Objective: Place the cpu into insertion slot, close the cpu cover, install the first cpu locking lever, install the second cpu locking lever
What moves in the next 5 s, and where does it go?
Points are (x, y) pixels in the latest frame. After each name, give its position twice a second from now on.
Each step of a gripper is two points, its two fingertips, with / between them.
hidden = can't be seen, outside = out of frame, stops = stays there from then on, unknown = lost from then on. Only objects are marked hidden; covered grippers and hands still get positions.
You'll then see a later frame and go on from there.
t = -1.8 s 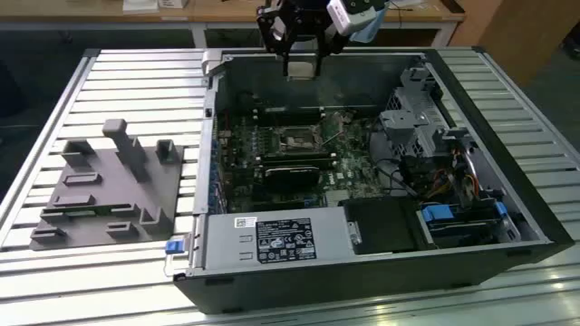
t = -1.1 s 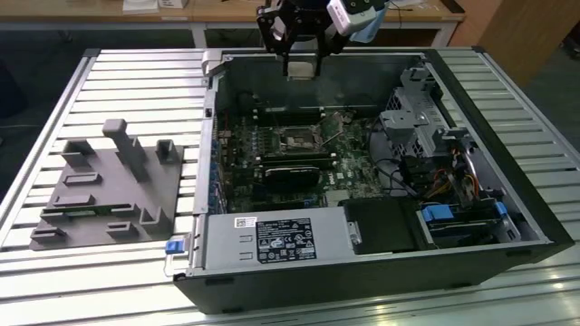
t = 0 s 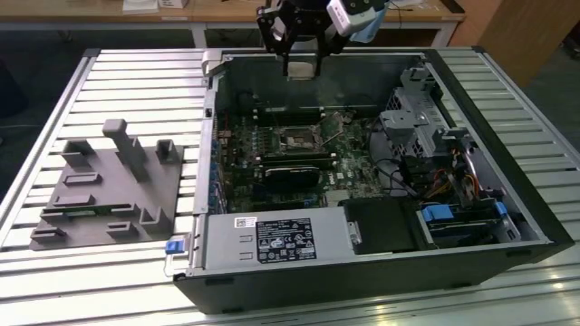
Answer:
silver CPU chip: (301, 71) (301, 73) (301, 76) (301, 78) (301, 80) (300, 81) (300, 83) (300, 85) (300, 87) (300, 90) (300, 93)
gripper: (313, 83)/(287, 83) (313, 85)/(287, 85) (313, 87)/(287, 87) (313, 88)/(287, 89) (312, 90)/(287, 91) (312, 92)/(287, 92) (312, 93)/(287, 94) (312, 95)/(287, 96) (312, 97)/(287, 98) stops

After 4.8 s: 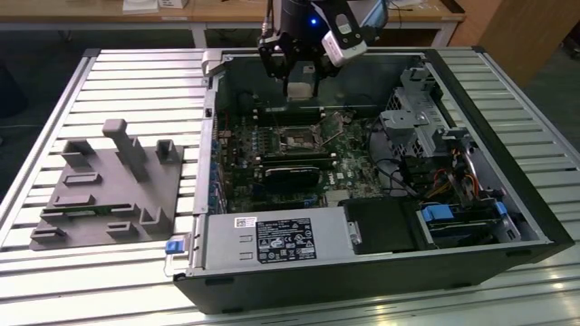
silver CPU chip: (300, 91) (300, 94) (300, 97) (299, 100) (299, 103) (299, 107) (298, 109) (299, 111) (299, 112) stops
gripper: (311, 101)/(287, 102) (311, 103)/(287, 103) (311, 105)/(287, 105) (311, 107)/(287, 108) (310, 111)/(287, 112) (310, 114)/(286, 115) (309, 117)/(286, 118) (309, 119)/(286, 120) (310, 120)/(287, 121) stops

